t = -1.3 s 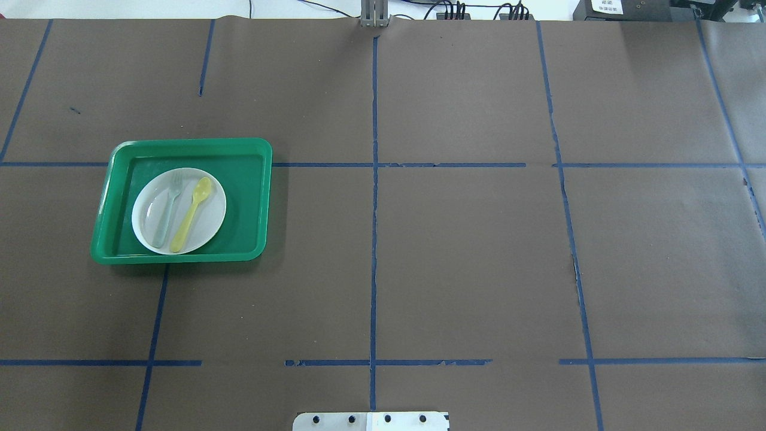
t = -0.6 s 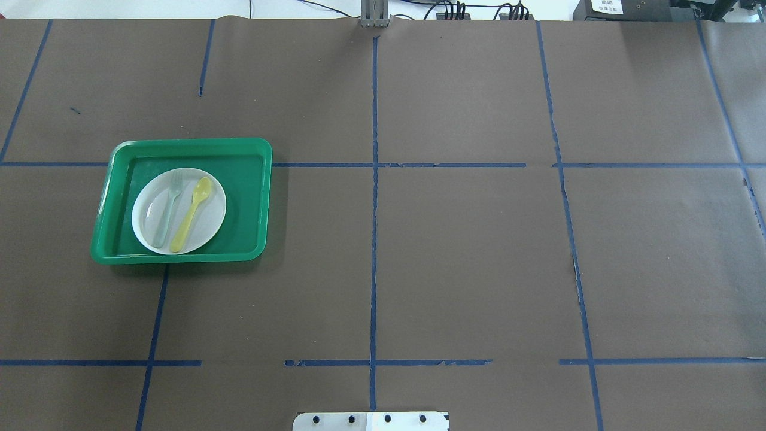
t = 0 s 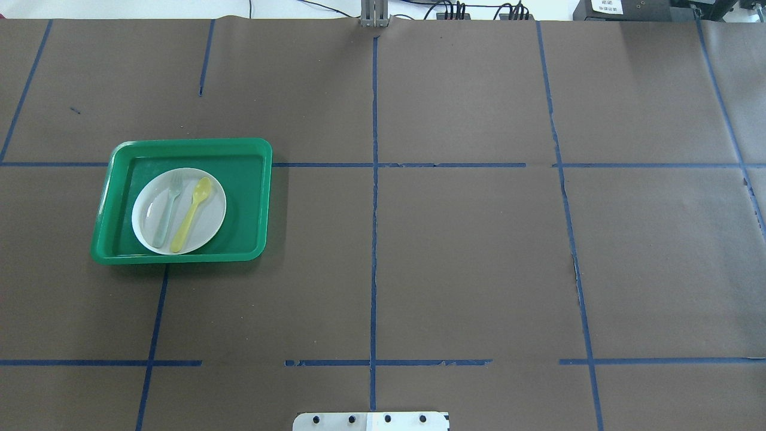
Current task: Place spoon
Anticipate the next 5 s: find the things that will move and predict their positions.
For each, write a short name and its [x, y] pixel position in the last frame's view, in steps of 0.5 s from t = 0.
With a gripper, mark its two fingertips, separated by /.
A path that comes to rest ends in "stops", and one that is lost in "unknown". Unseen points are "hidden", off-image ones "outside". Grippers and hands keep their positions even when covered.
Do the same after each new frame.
robot's left gripper: outside [68, 144]/[108, 160] [150, 175]/[190, 187] [168, 189]/[202, 200] [179, 198]/[201, 205] [181, 200]/[201, 207] [183, 204]/[202, 210] [186, 207]/[201, 212] [186, 209]/[200, 213] [190, 211]/[197, 213] [186, 207]/[192, 208]

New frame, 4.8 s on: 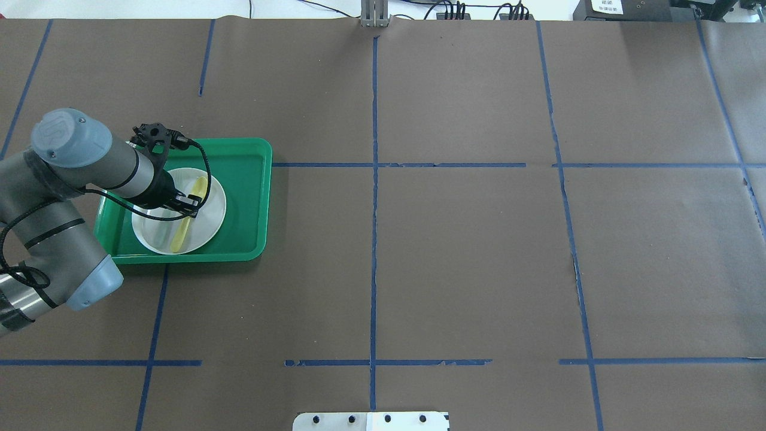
yellow plastic spoon: [189, 213] [186, 200] [216, 194] [238, 201] [243, 206] stops
robot's left gripper: [189, 210]/[195, 212] [182, 199]/[189, 200] [216, 191]/[223, 190] [237, 199]/[244, 199] [237, 203]/[251, 203] [226, 189]/[250, 189] [153, 158]/[200, 159] outside/[45, 138] outside outside outside

